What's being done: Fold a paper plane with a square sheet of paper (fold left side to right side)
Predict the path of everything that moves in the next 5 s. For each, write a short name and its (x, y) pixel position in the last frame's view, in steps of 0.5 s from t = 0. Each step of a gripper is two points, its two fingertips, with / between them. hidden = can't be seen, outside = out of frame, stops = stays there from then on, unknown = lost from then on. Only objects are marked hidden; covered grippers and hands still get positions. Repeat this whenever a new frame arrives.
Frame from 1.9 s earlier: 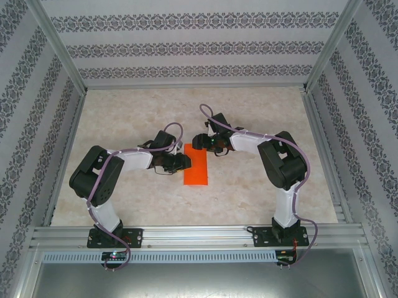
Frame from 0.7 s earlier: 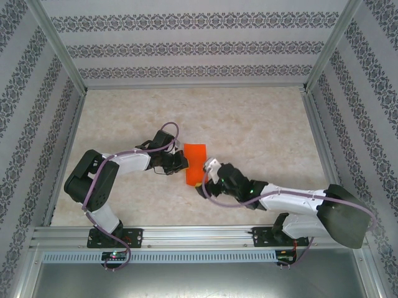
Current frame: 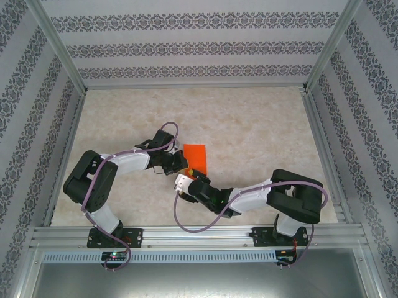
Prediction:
robot's left gripper: (188, 168)/(188, 168) (188, 167)/(188, 167) (180, 166)/(189, 163) (190, 149)/(195, 149) (198, 153)/(200, 153) stops
robot's right gripper: (182, 187)/(190, 173) (186, 182)/(188, 178) (190, 181)/(190, 181) (191, 180)/(191, 180) (193, 179)/(193, 179) (199, 166)/(199, 166) (201, 167)/(201, 167) (202, 170)/(202, 170) stops

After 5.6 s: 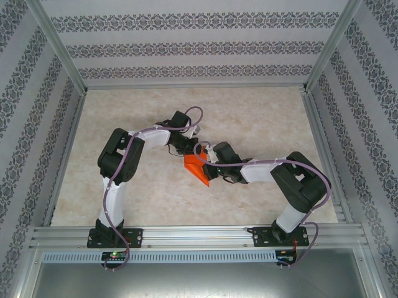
robot's left gripper: (199, 154)/(201, 154) (199, 154)/(201, 154) (198, 151)/(203, 151) (188, 141)/(192, 141) (192, 163)/(194, 162) (195, 165)/(198, 165) (194, 168)/(196, 168) stops
robot's right gripper: (204, 168)/(204, 168) (204, 168)/(204, 168) (204, 168)/(204, 168) (204, 168)/(204, 168) (204, 168)/(204, 168) (204, 168)/(204, 168) (204, 169)/(204, 169) (202, 158)/(208, 156) (197, 175)/(200, 174) (198, 182)/(201, 180) (200, 183)/(203, 182)

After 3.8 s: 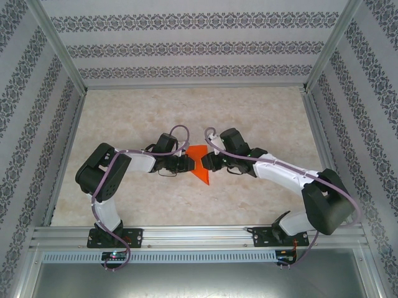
robot's left gripper: (194, 168)/(196, 168) (194, 168)/(196, 168) (194, 168)/(196, 168) (194, 168)/(196, 168) (194, 168)/(196, 168) (194, 165)/(196, 164) (200, 173)/(201, 173) (202, 172)/(203, 172) (201, 171)/(202, 171) (188, 160)/(188, 160) (184, 153)/(185, 153)
robot's right gripper: (202, 162)/(205, 160) (197, 181)/(199, 180) (200, 183)/(202, 182) (201, 183)/(203, 182) (203, 182)/(205, 181) stops

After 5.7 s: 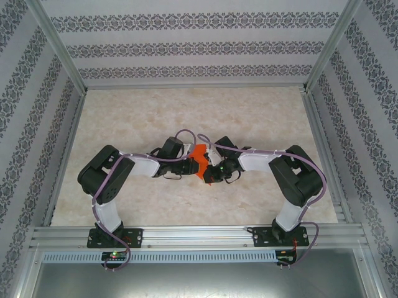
robot's left gripper: (199, 169)/(199, 169) (198, 168)/(199, 168) (199, 168)/(199, 168) (199, 168)/(199, 168) (198, 168)/(199, 168) (198, 168)/(199, 168) (185, 151)/(195, 150) (178, 169)/(188, 165) (184, 168)/(193, 164) (193, 164)/(196, 162) (196, 159)/(197, 158)
robot's right gripper: (205, 181)/(205, 181) (205, 179)/(205, 179) (204, 184)/(204, 184) (205, 182)/(205, 182) (207, 183)/(207, 183) (217, 185)/(217, 185) (209, 166)/(215, 165) (204, 164)/(205, 164) (207, 164)/(207, 164) (207, 164)/(209, 164) (203, 170)/(212, 165)

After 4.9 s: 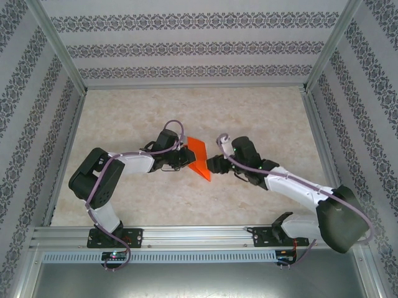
robot's left gripper: (195, 160)/(196, 159) (196, 158)/(198, 157) (197, 157)/(199, 156) (196, 158)/(200, 157) (195, 158)/(199, 156) (190, 155)/(198, 150) (174, 155)/(182, 150) (186, 162)/(191, 159) (191, 161)/(196, 157) (193, 160)/(198, 157) (193, 160)/(198, 156)
robot's right gripper: (207, 162)/(215, 158) (201, 178)/(210, 171) (200, 176)/(207, 170) (202, 175)/(206, 172) (203, 175)/(205, 173) stops

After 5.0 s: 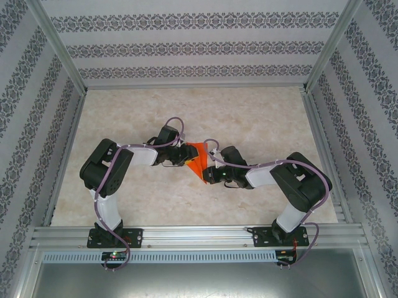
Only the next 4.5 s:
robot's left gripper: (193, 160)/(198, 156) (193, 160)/(198, 156) (193, 160)/(198, 156) (193, 160)/(198, 156) (193, 160)/(198, 156) (193, 160)/(198, 156) (193, 160)/(198, 156) (193, 160)/(198, 156) (193, 152)/(198, 149) (200, 152)/(203, 150)
robot's right gripper: (202, 175)/(203, 175) (202, 169)/(207, 169) (201, 159)/(206, 160) (199, 161)/(203, 162) (202, 162)/(202, 162) (206, 164)/(206, 164) stops

